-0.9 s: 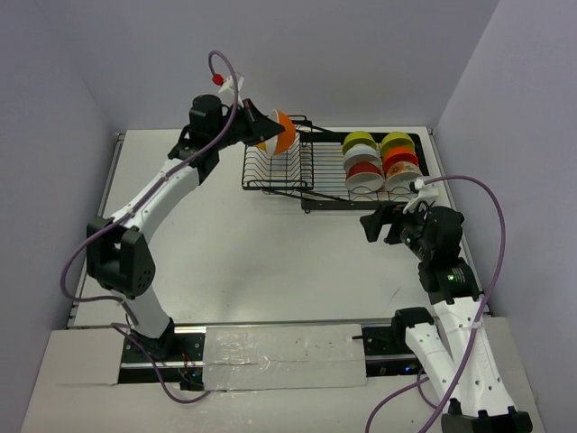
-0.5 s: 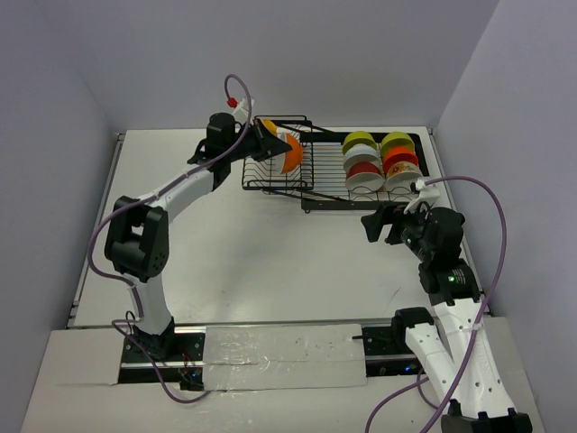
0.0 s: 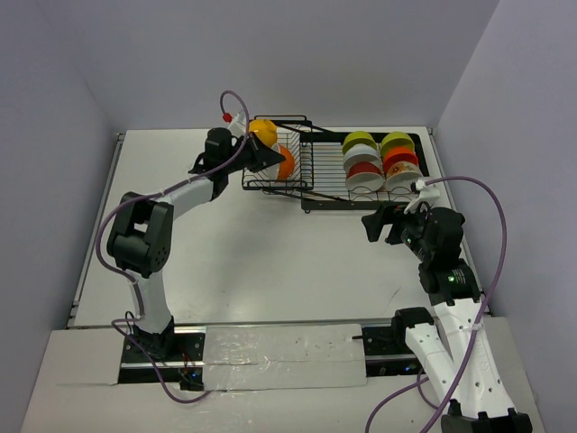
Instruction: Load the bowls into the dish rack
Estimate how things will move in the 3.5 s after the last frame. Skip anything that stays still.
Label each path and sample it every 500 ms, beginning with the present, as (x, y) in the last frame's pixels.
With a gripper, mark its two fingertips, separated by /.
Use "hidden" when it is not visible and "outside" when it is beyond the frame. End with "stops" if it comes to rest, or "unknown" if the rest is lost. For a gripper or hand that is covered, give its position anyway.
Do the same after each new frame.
orange bowl with white interior: (283, 162) (274, 163) (265, 162) stops
robot's left gripper: (284, 157)/(284, 157) (268, 158)/(269, 158) (254, 160)/(256, 159) (238, 171)/(244, 167) (194, 161)/(219, 150) (107, 149)/(145, 136) (77, 162)/(119, 145) (81, 159)/(122, 142)
robot's right gripper: (363, 217)/(390, 214) (362, 217)/(390, 214) (362, 217)/(390, 214) (362, 216)/(390, 213) (372, 204)/(403, 202) (416, 167)/(458, 171) (450, 164)/(496, 172) (451, 167)/(498, 174)

